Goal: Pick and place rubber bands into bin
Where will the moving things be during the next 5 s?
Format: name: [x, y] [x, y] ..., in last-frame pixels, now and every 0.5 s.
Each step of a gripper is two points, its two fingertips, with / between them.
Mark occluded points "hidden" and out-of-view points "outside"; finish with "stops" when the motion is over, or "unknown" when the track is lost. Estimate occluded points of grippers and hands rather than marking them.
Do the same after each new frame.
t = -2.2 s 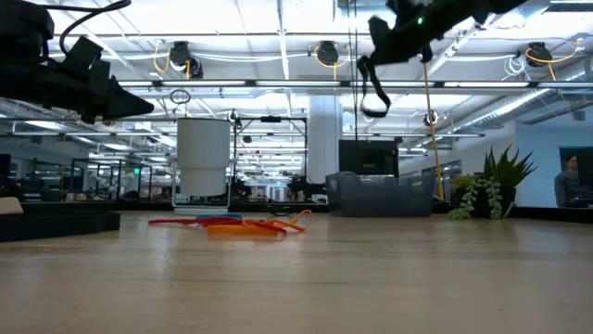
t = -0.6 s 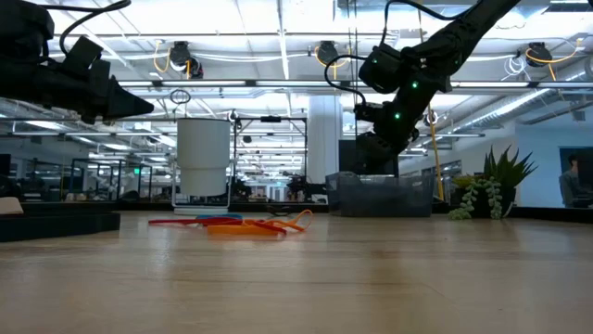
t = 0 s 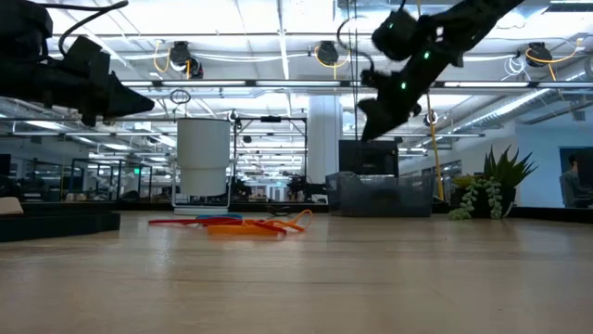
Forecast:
thin orange rubber band: [283, 222] [283, 222] [283, 222] [283, 222] [283, 222] [283, 222] [283, 222] [283, 220] [282, 140] [320, 93] [352, 98]
robot's right gripper: [363, 141]/[371, 139] [339, 53]/[337, 68] [330, 96]/[327, 107] [315, 172]/[312, 179] [315, 209]/[313, 214] [315, 210]/[312, 215] [312, 220]/[310, 225] [311, 222]/[311, 222] [299, 134]/[299, 134] [321, 15]/[321, 15] [357, 90]/[357, 90]

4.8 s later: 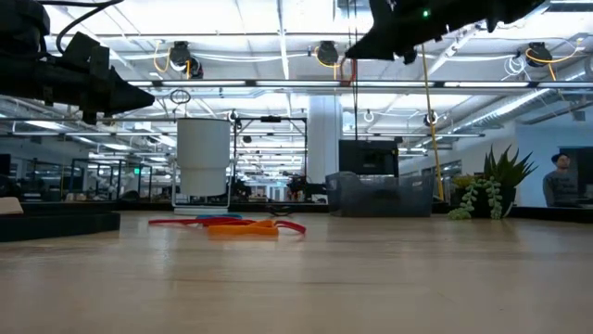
thin orange rubber band: [348, 71] [358, 139] [364, 177] [364, 186] hidden hidden hidden hidden hidden hidden hidden
robot's left gripper: [153, 102]/[155, 99] [153, 102]/[155, 99] [153, 102]/[155, 99] [153, 102]/[155, 99] [154, 76]/[155, 72] [169, 24]/[167, 19] [210, 94]/[208, 91] [234, 154]/[234, 154] [248, 168]/[249, 168] [246, 168]/[249, 169] [227, 182]/[230, 183]
robot's right gripper: [348, 58]/[348, 58] [363, 128]/[363, 128] [365, 171]/[365, 171] [362, 171]/[365, 171] [356, 161]/[368, 163] [348, 119]/[358, 124] [368, 126]/[373, 131] [376, 128]/[379, 133] stops

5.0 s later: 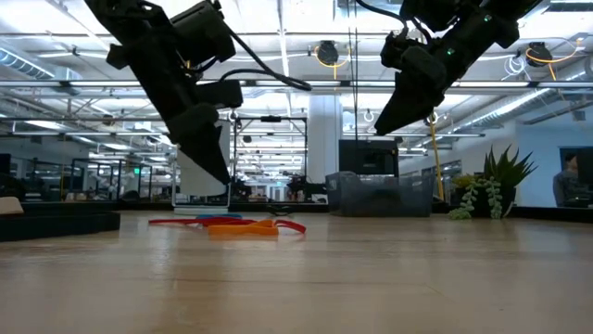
blue rubber band: [219, 217] [219, 217] [219, 217] [230, 197] [253, 147] [276, 97] [286, 69] [286, 69] [285, 70] [284, 71] [296, 79]
robot's left gripper: [227, 182]/[230, 183] [229, 208]/[230, 210] [227, 220]/[229, 223] [227, 223]/[227, 223] [254, 168]/[254, 168] [289, 83]/[289, 83] [296, 57]/[297, 57] [297, 55]/[297, 55] stops
robot's right gripper: [377, 129]/[380, 134] [377, 129]/[380, 135] [377, 129]/[380, 135] [377, 129]/[380, 135] [377, 129]/[380, 135] [342, 48]/[339, 67] [312, 38]/[311, 57] [292, 56]/[294, 73] [291, 55]/[292, 67] [291, 61]/[291, 61] [295, 61]/[295, 61]

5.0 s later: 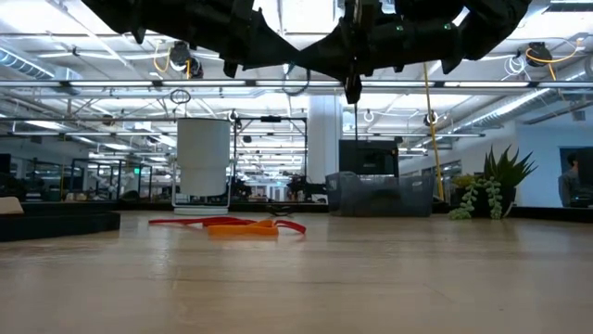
blue rubber band: [296, 79] [328, 95] [359, 142] [377, 179] hidden hidden hidden hidden hidden hidden hidden
robot's left gripper: [296, 57]/[299, 53] [294, 62]/[300, 52] [294, 64]/[300, 52] [293, 68]/[299, 57] [293, 68]/[299, 57] [293, 71]/[299, 58] [277, 98]/[287, 94] [279, 153]/[287, 153] [275, 203]/[284, 206] [278, 210]/[286, 213] [282, 211]/[283, 211]
robot's right gripper: [295, 61]/[295, 61] [329, 82]/[329, 82] [370, 138]/[370, 138] [377, 179]/[377, 179] [375, 178]/[377, 178] [368, 175]/[378, 179] [365, 141]/[375, 148] [371, 124]/[380, 132] stops

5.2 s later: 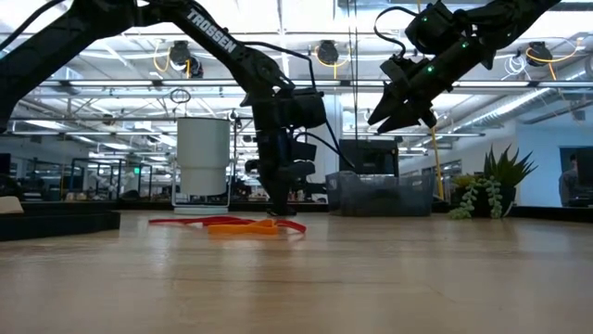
short black rubber band: [282, 212] [282, 212] [282, 212] [282, 212] [282, 212] [282, 212] [282, 212] [281, 212] [278, 211] [288, 158] [295, 95]
robot's left gripper: [283, 211]/[283, 211] [281, 210]/[284, 211] [281, 210]/[284, 211] [281, 210]/[289, 212] [280, 206]/[291, 211] [280, 207]/[291, 211] [281, 208]/[292, 212] [280, 209]/[287, 211] [281, 210]/[282, 210] [291, 192]/[291, 192] [297, 84]/[297, 84]

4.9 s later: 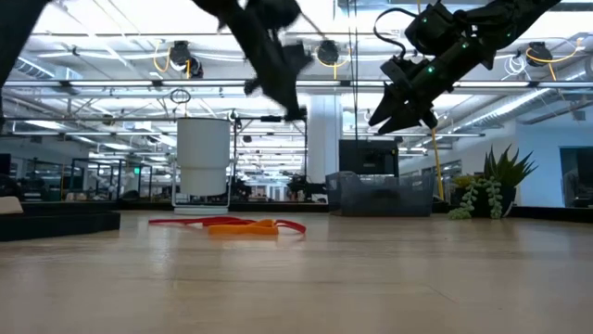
short black rubber band: [296, 115] [297, 33] [320, 26] [326, 17] [325, 16] [324, 18] [324, 19] [326, 19] [334, 24] [343, 29] [360, 119]
robot's left gripper: [298, 109]/[298, 108] [300, 27]/[301, 26] [327, 26]/[327, 26] [332, 15]/[332, 15] [332, 14]/[332, 14] [332, 14]/[332, 14] [327, 20]/[328, 19] [330, 16]/[330, 15] [329, 17]/[334, 9] [292, 44]/[299, 33] [300, 17]/[308, 3]
robot's right gripper: [370, 125]/[379, 133] [362, 102]/[366, 117] [339, 42]/[337, 55] [335, 4]/[332, 18] [333, 5]/[331, 20] [333, 5]/[331, 20] [333, 1]/[331, 17] [332, 6]/[332, 8] [332, 12]/[332, 12] [344, 4]/[344, 4] [363, 115]/[363, 115]

